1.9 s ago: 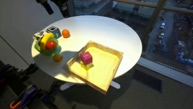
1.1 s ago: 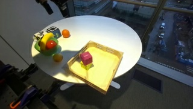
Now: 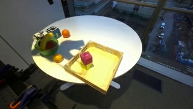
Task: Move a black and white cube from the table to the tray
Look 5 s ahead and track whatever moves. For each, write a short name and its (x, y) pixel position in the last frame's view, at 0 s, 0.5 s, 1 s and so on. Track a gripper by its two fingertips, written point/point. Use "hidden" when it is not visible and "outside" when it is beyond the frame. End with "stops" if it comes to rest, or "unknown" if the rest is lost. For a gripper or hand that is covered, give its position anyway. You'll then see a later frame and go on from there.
gripper: (65, 7)/(53, 5) (67, 8)/(54, 6) (65, 8)/(52, 6) (64, 10)/(51, 8) (65, 10)/(54, 9) (64, 10)/(55, 9) (62, 11)/(53, 9) (61, 14)/(52, 12) (60, 14)/(52, 13) stops

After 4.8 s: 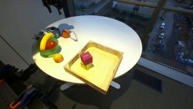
gripper: (60, 15)/(51, 13) (58, 15)/(49, 14) (55, 19)/(46, 17) (54, 24)/(45, 21) (54, 26)/(45, 24) (55, 27)/(47, 25) (56, 29)/(48, 27) (57, 30)/(50, 28) stops

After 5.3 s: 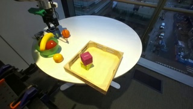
black and white soft cube with a teal side: (54, 32) (54, 32) (54, 31) (54, 30) (55, 28) (56, 22) (59, 19) (62, 19) (66, 22) (67, 23) (68, 24)
gripper: (57, 30)/(50, 28) (57, 31)/(50, 29) (56, 31)/(51, 30) (55, 29)/(53, 29) (54, 24)/(53, 24) (56, 18)/(54, 18) (59, 15)/(58, 15) (62, 15)/(61, 15) (65, 18)/(64, 17) (67, 21)/(67, 20) (68, 22)/(67, 21)

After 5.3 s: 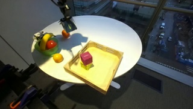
black and white soft cube with a teal side: (68, 25) (69, 25) (78, 23) (84, 24) (90, 27) (92, 32) (97, 39) (103, 47) (104, 53) (103, 56) (102, 61)
gripper: (68, 22)/(67, 21) (68, 22)/(68, 21) (77, 20)/(77, 19) (83, 20)/(82, 19) (90, 24)/(89, 22) (92, 29)/(92, 27) (97, 36)/(97, 34) (103, 43)/(103, 42) (104, 49)/(104, 48) (103, 52)/(103, 51) (102, 57)/(102, 56)

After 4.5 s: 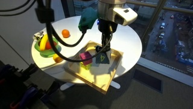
black and white soft cube with a teal side: (103, 56) (102, 61) (99, 68) (97, 74) stops
gripper: (103, 52)/(103, 51) (102, 57)/(103, 55) (98, 64)/(99, 61) (97, 67)/(99, 56) (96, 61)/(98, 48) (93, 46)/(92, 35) (91, 32)/(87, 24) (87, 20)/(80, 12) (78, 10)/(71, 4) outside outside

